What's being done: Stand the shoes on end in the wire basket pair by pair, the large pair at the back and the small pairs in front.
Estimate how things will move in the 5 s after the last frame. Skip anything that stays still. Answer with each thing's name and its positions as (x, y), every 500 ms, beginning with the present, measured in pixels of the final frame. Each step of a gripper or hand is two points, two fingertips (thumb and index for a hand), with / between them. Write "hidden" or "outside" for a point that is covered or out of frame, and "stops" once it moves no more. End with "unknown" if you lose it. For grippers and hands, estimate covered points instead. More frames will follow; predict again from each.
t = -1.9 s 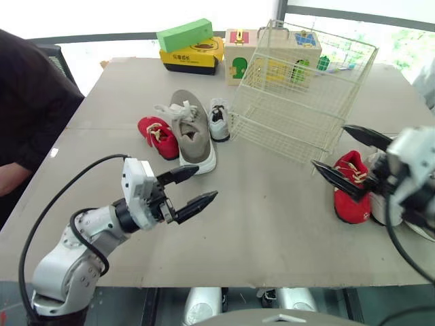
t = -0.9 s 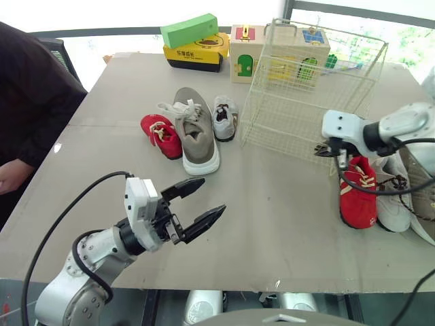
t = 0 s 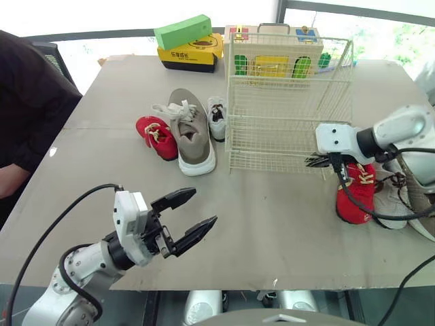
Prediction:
large grey sneaker: (194, 132) (194, 132) (197, 131) (195, 131) (176, 89) (213, 69) (296, 82) (329, 82) (336, 38) (330, 37) (321, 48)
left gripper: (196, 190)/(217, 217) (166, 159)/(192, 166) (187, 137)/(210, 141) (191, 137)/(204, 141) (167, 113)/(176, 117) (187, 93)/(195, 102) (247, 89)/(251, 105) (271, 35)/(279, 80) (267, 57)/(273, 67) (272, 70)/(278, 70) (282, 75)/(287, 76)
right gripper: (306, 160)/(306, 166) (306, 132)/(304, 175) (300, 136)/(292, 189) (289, 139)/(281, 191) (277, 114)/(267, 162) (284, 80)/(281, 124) (300, 51)/(313, 90) (335, 48)/(337, 73) (360, 14)/(363, 26) (357, 25)/(352, 41) (350, 49)/(332, 74)

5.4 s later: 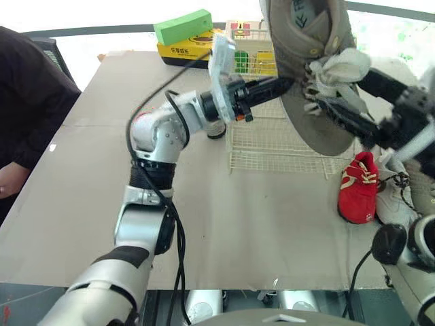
large grey sneaker: (314, 58) (279, 12) (276, 26) (281, 42) (281, 44) (275, 50) (269, 56) (265, 60) (262, 60) (260, 61) (257, 60)
large grey sneaker: (419, 182) (419, 182) (419, 182) (419, 182) (419, 182) (419, 182) (419, 182) (419, 182) (418, 182) (416, 181) (422, 172)
left gripper: (289, 79)/(294, 81) (251, 12)/(257, 14) (251, 28)/(255, 33) (257, 48)/(260, 56) (257, 52)/(260, 59) (265, 90)/(270, 107) (274, 128)/(280, 154) (287, 161)/(296, 196) (302, 165)/(309, 205) (305, 163)/(312, 203) (313, 160)/(317, 199)
right gripper: (343, 68)/(317, 101) (374, 116)/(340, 149) (395, 123)/(358, 152) (413, 118)/(378, 147) (429, 117)/(399, 149) (419, 138)/(390, 164) (410, 158)/(380, 178) (424, 174)/(397, 186) (434, 170)/(427, 175) (434, 173)/(421, 184) (434, 175)/(424, 186)
hand on the right: (0, 181)/(0, 194) (0, 181)/(0, 194) (0, 180)/(0, 194) (0, 178)/(0, 193) (0, 177)/(0, 192) (0, 169)/(0, 185) (0, 162)/(0, 178) (0, 111)/(0, 120) (0, 14)/(2, 0) (1, 16)/(5, 1) (0, 20)/(1, 7)

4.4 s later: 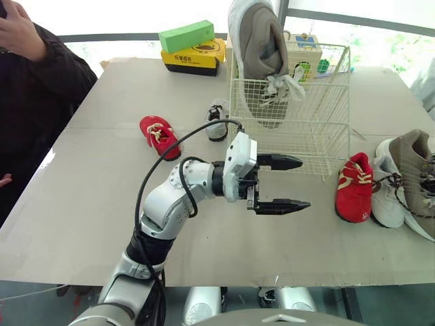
large grey sneaker: (260, 61) (257, 60) (250, 59) (253, 58) (255, 59) (251, 58) (251, 58) (253, 59) (257, 59) (262, 58) (264, 58)
large grey sneaker: (415, 183) (420, 174) (408, 74) (352, 9) (319, 14) (324, 37) (309, 51) (306, 57) (307, 60) (312, 59) (317, 58)
left gripper: (303, 163)/(311, 204) (311, 161)/(316, 200) (284, 136)/(298, 165) (236, 122)/(260, 146) (212, 121)/(240, 146) (206, 129)/(232, 156) (201, 124)/(233, 153) (185, 128)/(215, 144) (152, 137)/(181, 141) (169, 133)/(196, 134) (212, 121)/(224, 124)
right gripper: (434, 173)/(420, 184) (434, 175)/(423, 186) (423, 70)/(408, 79) (370, 0)/(359, 10) (343, 10)/(333, 24) (336, 44)/(325, 60) (329, 67)/(313, 71) (345, 76)/(320, 93) (318, 116)/(298, 150) (300, 138)/(285, 179) (303, 134)/(283, 175)
hand on the left: (0, 170)/(10, 175) (0, 172)/(12, 178) (0, 177)/(9, 184) (2, 180)/(12, 186) (2, 183)/(14, 188) (0, 183)/(8, 189) (0, 182)/(8, 188) (1, 180)/(12, 186) (2, 177)/(13, 183) (4, 170)/(15, 176) (0, 160)/(6, 165)
hand on the right: (1, 15)/(5, 0) (0, 19)/(2, 6) (0, 29)/(0, 16) (0, 20)/(0, 9) (0, 12)/(1, 0) (0, 20)/(0, 5) (3, 0)/(10, 0) outside outside (0, 3)/(0, 0) (0, 37)/(0, 21)

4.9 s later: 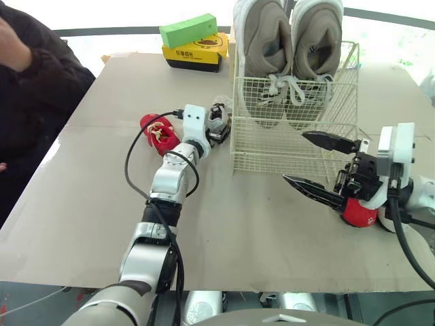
small white shoe: (220, 119) (213, 99) (237, 134) (258, 157) (254, 142) (224, 139) (217, 112) (226, 58) (267, 73) (274, 102) (269, 117)
left gripper: (215, 123)/(228, 126) (201, 114)/(207, 113) (206, 141)/(213, 155) (230, 151)/(228, 170) (190, 157)/(200, 163) (219, 141)/(224, 142) (213, 118)/(219, 119) (221, 65)/(226, 69) (258, 64)/(263, 81) (264, 85)/(268, 114) (250, 71)/(251, 104)
right gripper: (302, 134)/(283, 175) (308, 134)/(286, 175) (285, 94)/(277, 149) (258, 142)/(267, 163) (262, 128)/(254, 144) (232, 131)/(225, 143) (262, 106)/(247, 129) (309, 103)/(284, 132) (337, 122)/(304, 149) (343, 130)/(309, 156) (388, 136)/(361, 162)
hand on the left: (0, 160)/(6, 165) outside outside outside outside (0, 134)/(3, 140) (0, 135)/(9, 138) (0, 133)/(16, 135) (0, 137)/(11, 139) (0, 139)/(3, 144) outside
hand on the right: (0, 31)/(0, 15) (0, 61)/(0, 48) (0, 58)/(0, 46) (0, 68)/(0, 56) outside (0, 34)/(0, 19) (6, 13)/(9, 7) (14, 0)/(19, 0) outside outside outside

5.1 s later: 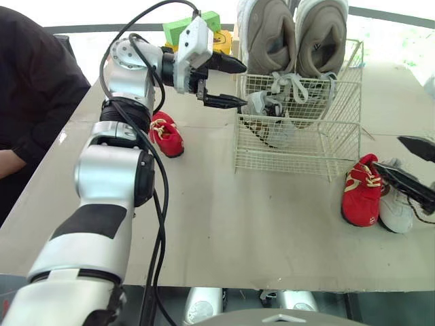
small white shoe: (268, 120) (268, 120) (268, 120) (267, 111) (267, 102) (266, 93) (262, 102) (260, 104) (263, 105) (268, 105) (268, 107)
left gripper: (247, 69)/(247, 103) (261, 80)/(272, 109) (258, 85)/(262, 112) (257, 78)/(259, 99) (256, 71)/(256, 87) (256, 64)/(252, 74) (257, 81)/(252, 88) (256, 86)/(250, 92) (264, 86)/(255, 94) (272, 87)/(261, 97) (286, 48)/(268, 82)
right gripper: (397, 137)/(372, 163) (410, 131)/(387, 166) (379, 138)/(354, 173) (366, 135)/(343, 170) (353, 132)/(333, 167) (341, 129)/(322, 164) (333, 125)/(317, 159) (329, 126)/(314, 160) (332, 129)/(316, 162) (336, 132)/(318, 166) (339, 124)/(323, 158)

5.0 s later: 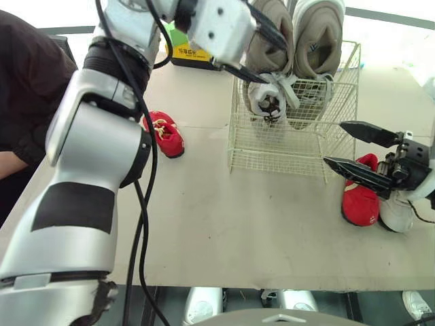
large grey sneaker: (262, 56) (262, 56) (261, 59) (260, 59) (259, 58) (257, 57) (253, 57) (253, 57) (254, 57) (258, 58) (262, 59)
large grey sneaker: (314, 58) (314, 58) (310, 61) (309, 61) (309, 60) (308, 59) (304, 59) (304, 59) (305, 59) (309, 60) (314, 61)
small white shoe: (268, 107) (269, 109) (266, 110) (265, 110) (264, 109) (262, 109) (259, 109) (259, 109) (260, 109) (263, 110) (267, 110)
small white shoe: (394, 195) (394, 195) (392, 193) (382, 154) (366, 90) (349, 49) (329, 92) (318, 106) (320, 108) (324, 109) (327, 110)
left gripper: (286, 48)/(268, 82) (273, 36)/(296, 39) (258, 144)/(270, 171) (256, 166)/(268, 199) (249, 158)/(264, 187) (243, 150)/(260, 176) (238, 147)/(257, 172) (220, 152)/(241, 170) (171, 150)/(197, 147) (165, 150)/(187, 147) (160, 151)/(177, 147)
right gripper: (339, 124)/(323, 158) (372, 113)/(346, 143) (418, 162)/(386, 177) (410, 142)/(387, 153) (389, 85)/(373, 93) (368, 50)/(357, 54) (346, 98)/(329, 102) (333, 121)/(301, 142) (322, 145)/(305, 184) (304, 149)/(291, 191) (287, 152)/(277, 197)

